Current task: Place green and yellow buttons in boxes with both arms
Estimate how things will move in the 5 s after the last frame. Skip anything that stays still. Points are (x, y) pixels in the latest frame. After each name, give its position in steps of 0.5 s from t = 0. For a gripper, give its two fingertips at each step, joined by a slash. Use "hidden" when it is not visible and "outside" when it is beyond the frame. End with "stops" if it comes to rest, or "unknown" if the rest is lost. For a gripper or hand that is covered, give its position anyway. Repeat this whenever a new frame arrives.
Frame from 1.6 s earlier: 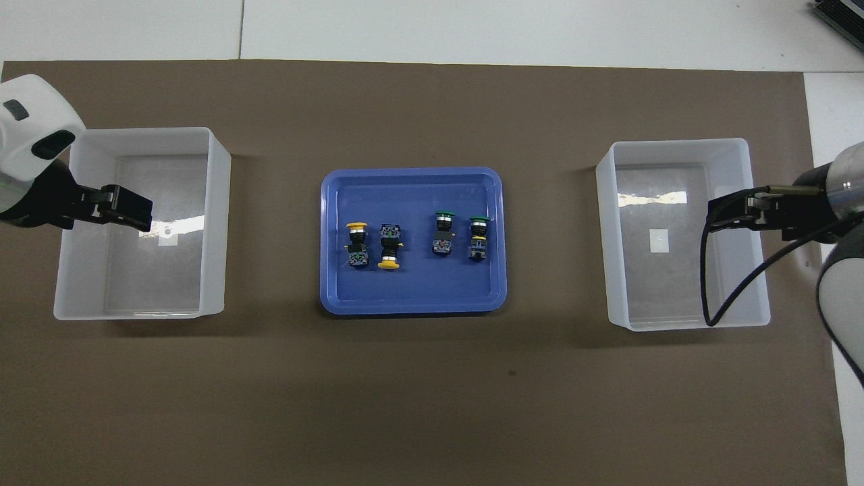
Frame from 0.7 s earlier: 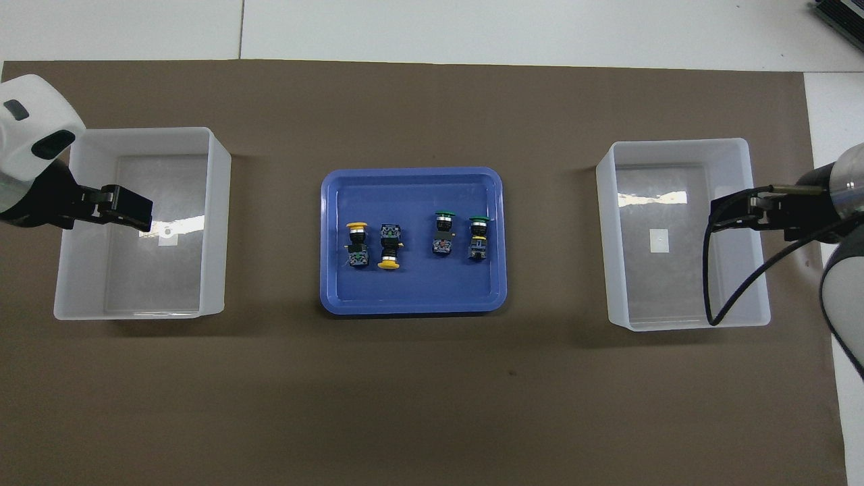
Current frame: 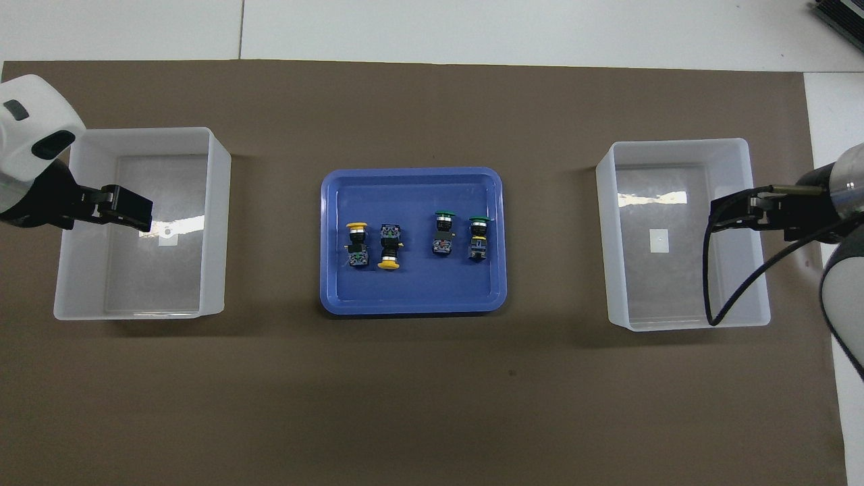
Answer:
green button: (478, 238) (478, 238) (478, 238) (478, 238) (478, 238) (478, 238) (478, 238) hidden hidden (473, 236) (496, 222)
robot's left gripper: (143, 222)/(69, 221) (143, 222)/(70, 221) (143, 222)/(69, 221) (143, 222)/(69, 221) (143, 222)/(69, 221) (143, 222)/(69, 221) (143, 223)/(70, 221) (143, 223)/(70, 221) (134, 214)/(60, 214) (128, 193)/(54, 193) (128, 187)/(54, 191)
robot's right gripper: (785, 232)/(714, 224) (789, 232)/(718, 224) (734, 216)/(667, 209) (633, 214)/(574, 205) (559, 217)/(504, 209) (525, 227)/(473, 224) (515, 232)/(465, 229) (509, 240)/(460, 238) (497, 241)/(465, 239) (482, 246)/(463, 245) (499, 230)/(483, 229)

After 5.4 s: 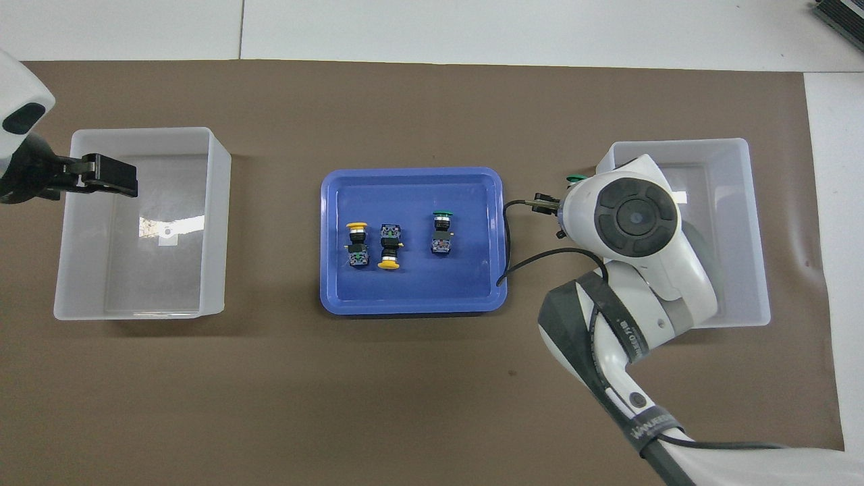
green button: (576, 198) (658, 190) (682, 200) (673, 201) (664, 202) (667, 204) (667, 204) (667, 204) hidden hidden (667, 204)
yellow button: (390, 246) (390, 246) (390, 246) (390, 246) (390, 246) (390, 246) hidden hidden hidden (342, 190) (286, 177)
robot's left gripper: (129, 187)/(55, 191) (172, 195)/(101, 194) (283, 188)/(224, 189) (364, 200)/(314, 204) (408, 217)/(360, 219) (415, 233)/(371, 233) (413, 244)/(379, 244) (407, 246)/(386, 246) (406, 246)/(385, 245) (388, 211)/(365, 213) (289, 167)/(264, 170)
robot's right gripper: (580, 212)/(562, 208) (664, 204)/(644, 202) (692, 212)/(672, 213) (678, 210)/(662, 213) (670, 211)/(654, 214) (687, 203)/(644, 210) (704, 192)/(652, 199) (693, 187)/(637, 194) (657, 195)/(600, 198) (582, 200)/(527, 202) (516, 206)/(464, 205)

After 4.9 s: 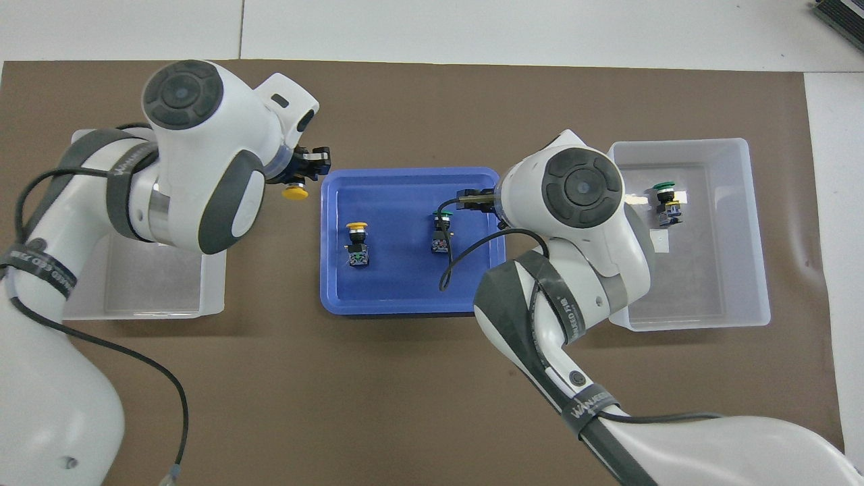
green button: (441, 232) hidden hidden hidden hidden (584, 202) (648, 205) (657, 207) (646, 206) stops
yellow button: (297, 177) (229, 179) (161, 181) (168, 195) (174, 204) hidden hidden hidden (174, 204) stops
robot's left gripper: (310, 172)/(285, 176) (197, 155)/(171, 156) (176, 181)/(152, 181) (188, 200)/(159, 201) (179, 176)/(125, 173) (274, 169)/(220, 173) (315, 175)/(266, 181) (359, 201)/(314, 205) (379, 228)/(340, 231) (377, 232)/(338, 234) (374, 240)/(344, 242)
robot's right gripper: (525, 204)/(473, 203) (486, 218)/(435, 216) (466, 222)/(419, 219) (458, 230)/(428, 229) (497, 211)/(477, 209) (599, 202)/(576, 202) (674, 201)/(650, 203) (667, 205)/(645, 207) (653, 203)/(633, 205) (654, 201)/(634, 203) (681, 183)/(634, 186)

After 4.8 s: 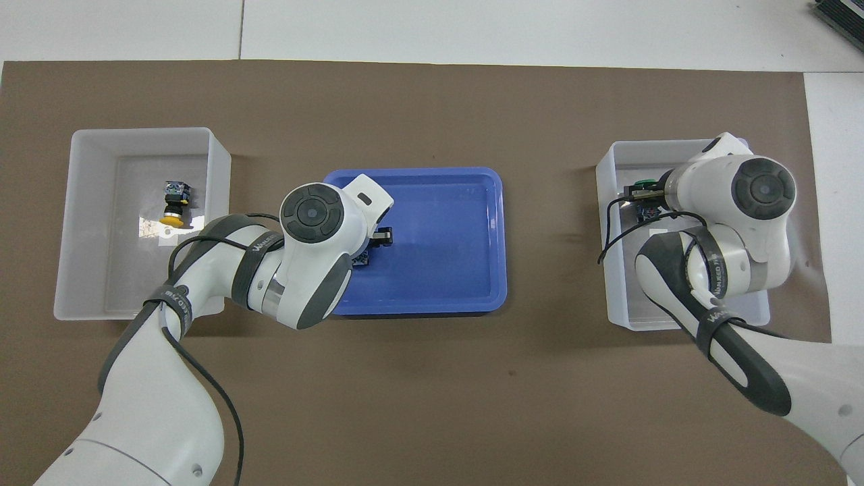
yellow button: (356, 244) (360, 244) (347, 221) (239, 177) (171, 183) (130, 200) (139, 211) stops
robot's left gripper: (375, 240)/(340, 242) (370, 240)/(349, 241) (359, 218)/(338, 220) (251, 166)/(227, 170) (144, 168)/(119, 169) (143, 196)/(120, 196) (142, 208)/(117, 209) (141, 189)/(88, 188) (158, 172)/(96, 165) (169, 180)/(99, 169) (134, 219)/(58, 208)
robot's right gripper: (668, 189)/(633, 191) (705, 181)/(651, 180) (757, 201)/(693, 196) (778, 215)/(708, 209) (774, 222)/(704, 216) (764, 223)/(696, 217) stops

